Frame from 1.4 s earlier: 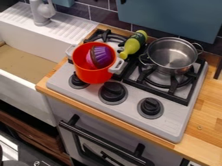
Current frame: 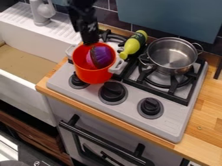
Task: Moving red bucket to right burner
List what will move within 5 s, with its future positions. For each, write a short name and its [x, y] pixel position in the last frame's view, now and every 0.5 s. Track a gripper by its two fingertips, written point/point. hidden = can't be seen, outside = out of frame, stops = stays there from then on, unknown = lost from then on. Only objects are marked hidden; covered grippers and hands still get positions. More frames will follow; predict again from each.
red pot with gray handles: [94, 62] [94, 62] [94, 62] [91, 57] [81, 48] [89, 31] [124, 27] [154, 30] [168, 40] [171, 44] [172, 47]
purple and pink toy cupcake: [99, 57] [99, 57] [99, 57] [94, 52] [82, 42] [87, 24] [119, 19] [149, 22] [162, 32] [165, 36] [166, 40]
black robot gripper: [91, 43]/[78, 30] [87, 67]/[81, 49] [86, 74]/[86, 53] [89, 71]/[88, 63] [86, 60]/[84, 57] [99, 42]/[96, 40] [138, 37]/[135, 35] [170, 41]/[166, 39] [184, 52]/[180, 50] [185, 55]/[182, 53] [186, 58]/[183, 56]

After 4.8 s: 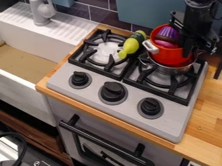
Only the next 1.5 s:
red pot with gray handles: [172, 46] [171, 50] [172, 52] [172, 52]
purple and pink toy cupcake: [167, 38] [165, 43] [165, 47] [165, 48]
black robot gripper: [186, 57]/[183, 54] [185, 60]/[180, 56] [190, 54]/[172, 42] [181, 35]/[157, 23]

